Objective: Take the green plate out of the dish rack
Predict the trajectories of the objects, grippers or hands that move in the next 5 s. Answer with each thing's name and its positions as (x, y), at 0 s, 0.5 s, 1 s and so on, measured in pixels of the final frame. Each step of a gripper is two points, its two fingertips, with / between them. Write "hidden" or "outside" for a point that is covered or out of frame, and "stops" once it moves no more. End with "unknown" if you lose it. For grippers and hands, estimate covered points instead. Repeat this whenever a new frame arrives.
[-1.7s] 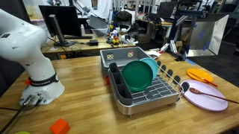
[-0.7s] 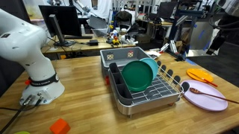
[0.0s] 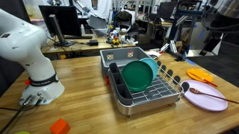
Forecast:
gripper: (206, 43)/(202, 54) (174, 48)/(173, 61) (159, 52)/(158, 63) (157, 54)/(155, 65) (156, 54)/(153, 67) (152, 57)/(148, 70) (152, 57)/(148, 69) (152, 56)/(147, 68) (151, 62)/(146, 75) (151, 64)/(146, 77) (147, 66)/(145, 73)

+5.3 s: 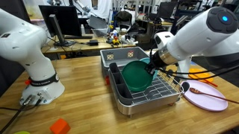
gripper: (146, 68)/(146, 70) (145, 66)/(145, 66) (146, 65)/(146, 65) (146, 64)/(145, 67) (149, 58)/(144, 67) (154, 56)/(148, 68) (154, 60)/(147, 72) (151, 63)/(145, 73) (147, 66)/(145, 70) (147, 66)/(146, 67) (147, 66)/(146, 67)

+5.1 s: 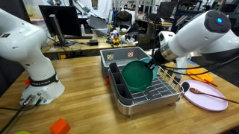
green plate: (137, 76) (137, 74) (139, 69) (148, 57) (158, 45) (163, 40) (165, 37) (166, 36) (170, 38) (177, 43) (180, 50)
gripper: (147, 66)/(146, 67) (147, 65)/(147, 65) (149, 59)/(148, 60) (158, 53)/(157, 54) (172, 41)/(171, 41) (179, 39)/(178, 39) (181, 36)/(180, 36) (181, 36)/(180, 36) (187, 37)/(187, 37) (195, 46)/(194, 45) (194, 54)/(193, 54)

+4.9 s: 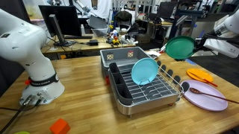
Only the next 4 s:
green plate: (180, 48) (179, 55) (179, 55) (174, 61) (174, 55) (172, 58) (170, 64) (168, 66) (167, 69)
gripper: (195, 51)/(194, 51) (192, 59)/(191, 58) (192, 59)/(191, 59) (185, 68)/(184, 68) (184, 60)/(184, 60) (182, 63)/(181, 63) (179, 68)/(179, 68) (179, 71)/(179, 70) (180, 72)/(177, 70)

